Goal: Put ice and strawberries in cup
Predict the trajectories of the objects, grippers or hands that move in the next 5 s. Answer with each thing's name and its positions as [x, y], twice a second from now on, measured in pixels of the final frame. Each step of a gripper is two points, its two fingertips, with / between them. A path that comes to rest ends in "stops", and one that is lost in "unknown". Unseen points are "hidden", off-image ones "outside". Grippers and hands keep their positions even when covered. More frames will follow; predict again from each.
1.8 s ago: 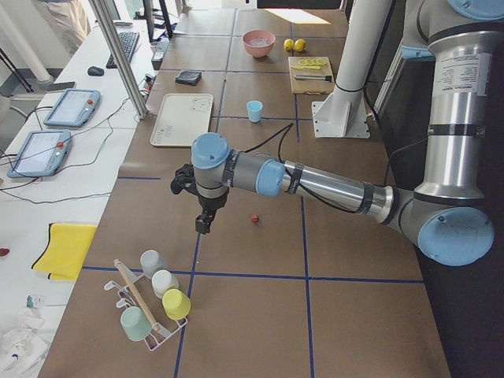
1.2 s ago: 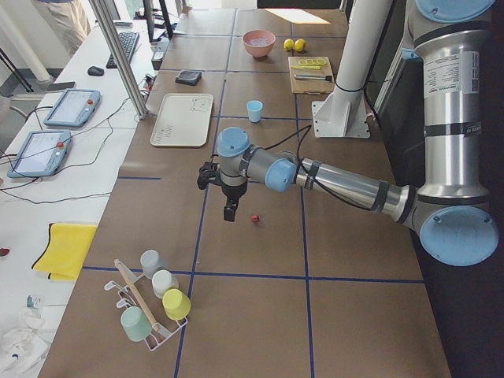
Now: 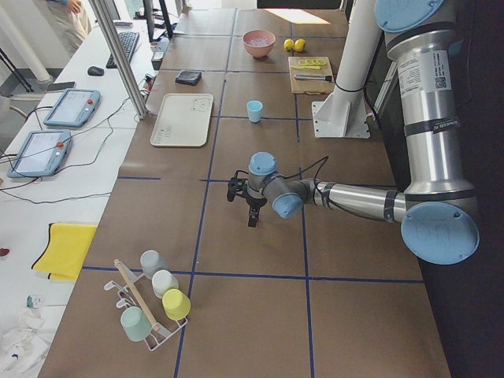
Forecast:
small red strawberry: hidden hidden hidden [257, 215] [257, 212] [257, 209] [257, 173] [257, 138] [257, 117] [253, 102] [249, 98]
robot's left gripper: [252, 226]/[256, 207] [251, 226]/[254, 207] [251, 223]/[255, 205] [253, 218]/[254, 213] [253, 217]/[254, 212] [253, 206]/[254, 201] [256, 176]/[257, 172] [251, 134]/[252, 130] [252, 108]/[252, 105] [243, 96]/[243, 94] [248, 102]/[248, 100]

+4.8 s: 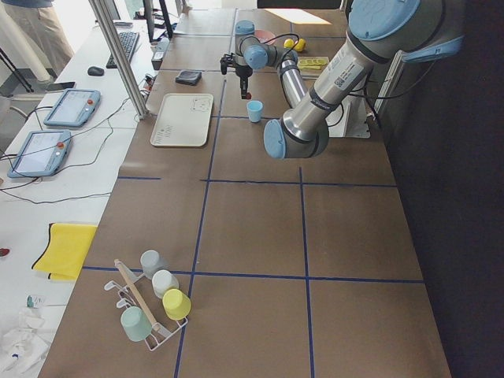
small red strawberry: [248, 96] [251, 101] [253, 106] hidden hidden hidden hidden hidden hidden hidden hidden
robot's left gripper: [246, 101]/[246, 98] [250, 103]/[250, 100] [250, 106]/[250, 95] [249, 107]/[250, 95] [235, 124]/[241, 112] [217, 149]/[227, 134] [216, 198]/[224, 177] [233, 247]/[240, 220] [242, 269]/[248, 241] stops

